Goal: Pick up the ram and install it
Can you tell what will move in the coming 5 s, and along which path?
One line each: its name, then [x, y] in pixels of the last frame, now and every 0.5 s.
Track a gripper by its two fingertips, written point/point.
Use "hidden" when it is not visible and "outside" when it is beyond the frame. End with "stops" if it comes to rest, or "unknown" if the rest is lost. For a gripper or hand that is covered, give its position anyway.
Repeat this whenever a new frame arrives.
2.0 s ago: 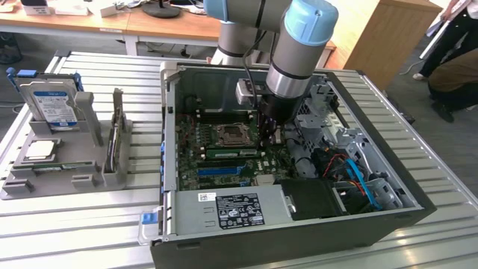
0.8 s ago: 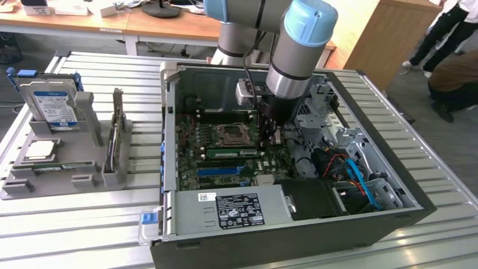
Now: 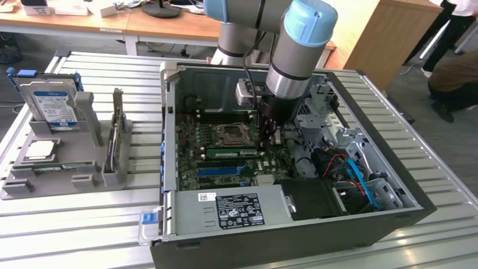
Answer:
black robot gripper: [263, 149]/[263, 147] [263, 149]/[263, 146] [263, 148]/[263, 145] [262, 147]/[262, 145] [262, 146]/[262, 144] [259, 146]/[259, 144] [254, 146]/[254, 144] [249, 146]/[249, 144] [243, 146]/[243, 144] [239, 146]/[239, 144] [235, 146]/[235, 144]

